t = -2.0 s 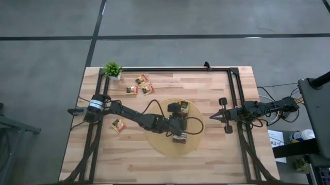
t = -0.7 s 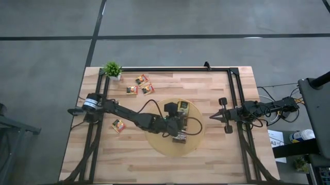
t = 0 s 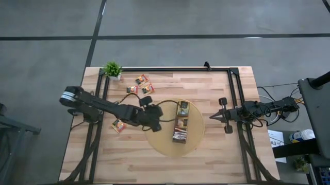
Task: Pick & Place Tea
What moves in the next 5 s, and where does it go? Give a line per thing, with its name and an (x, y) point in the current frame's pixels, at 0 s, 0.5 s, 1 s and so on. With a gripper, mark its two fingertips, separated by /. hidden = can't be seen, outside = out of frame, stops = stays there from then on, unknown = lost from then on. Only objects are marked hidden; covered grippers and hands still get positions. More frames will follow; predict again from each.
red and yellow tea packet: (119, 125) (119, 125) (119, 125) (119, 125) hidden hidden hidden (152, 107) hidden hidden (187, 120)
robot's left gripper: (160, 107)/(162, 112) (142, 115)/(144, 118) (130, 119)/(131, 122) (123, 125)/(126, 128) (125, 127)/(127, 129) (124, 130)/(124, 131) (134, 127)/(134, 127) (147, 114)/(147, 114) (159, 110)/(159, 110) (175, 114)/(175, 114) (182, 117)/(182, 117)

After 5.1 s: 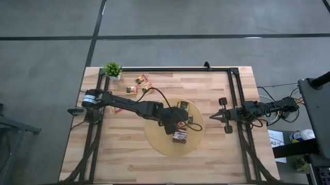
red and yellow tea packet: (187, 120) (187, 121) (184, 122) hidden hidden hidden hidden (173, 119) stops
tea organizer box: (181, 122) (181, 122) (181, 122) (177, 120) (174, 118) (172, 118) stops
round woven placemat: (174, 127) (174, 127) (174, 127) (171, 126) (167, 124) stops
robot's left gripper: (182, 117)/(182, 117) (183, 118)/(183, 118) (180, 118)/(180, 118) (174, 115)/(174, 115) (172, 117)/(172, 117) (173, 118)/(173, 119) (173, 110)/(169, 113) (163, 97)/(162, 103) (136, 100)/(140, 105) (122, 108)/(125, 112) (119, 106)/(123, 110)

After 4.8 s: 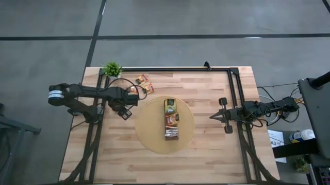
red and yellow tea packet: (117, 107) hidden hidden hidden hidden hidden (172, 117) stops
robot's left gripper: (119, 107)/(123, 111) (119, 108)/(122, 111) (121, 109)/(121, 110) (137, 100)/(137, 100) (158, 100)/(158, 100) (167, 111)/(167, 111) (171, 114)/(171, 114) (172, 114)/(171, 115) (173, 113)/(170, 116) (173, 113)/(170, 116) (169, 104)/(168, 106)

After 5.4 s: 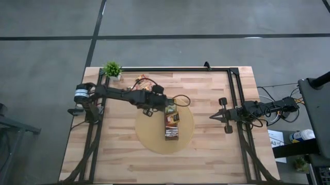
robot's left gripper: (159, 97)/(158, 99) (149, 91)/(149, 92) (141, 85)/(142, 87) (137, 85)/(137, 86) (130, 89)/(130, 91) (130, 89)/(131, 91) (130, 91)/(131, 92) (136, 99)/(137, 101) (130, 90)/(135, 97) (131, 82)/(137, 89) (138, 77)/(145, 82)

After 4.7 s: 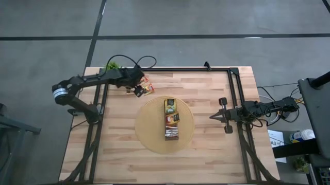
robot's left gripper: (134, 80)/(141, 86) (136, 78)/(144, 83) (133, 84)/(141, 87) (134, 86)/(142, 90) (136, 89)/(142, 91) (136, 92)/(136, 92) (140, 93)/(140, 93) (152, 96)/(152, 97) (160, 102)/(160, 102) (168, 110)/(168, 110) (172, 114)/(172, 114)

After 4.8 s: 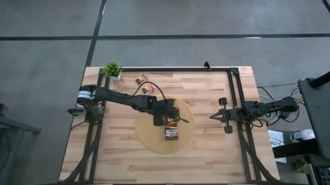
robot's left gripper: (172, 112)/(172, 112) (172, 117)/(172, 117) (172, 116)/(171, 115) (174, 116)/(169, 116) (172, 112)/(165, 112) (167, 98)/(163, 103) (151, 73)/(153, 81) (142, 77)/(147, 82) (146, 81)/(145, 88) (155, 82)/(151, 86) (157, 86)/(153, 90)

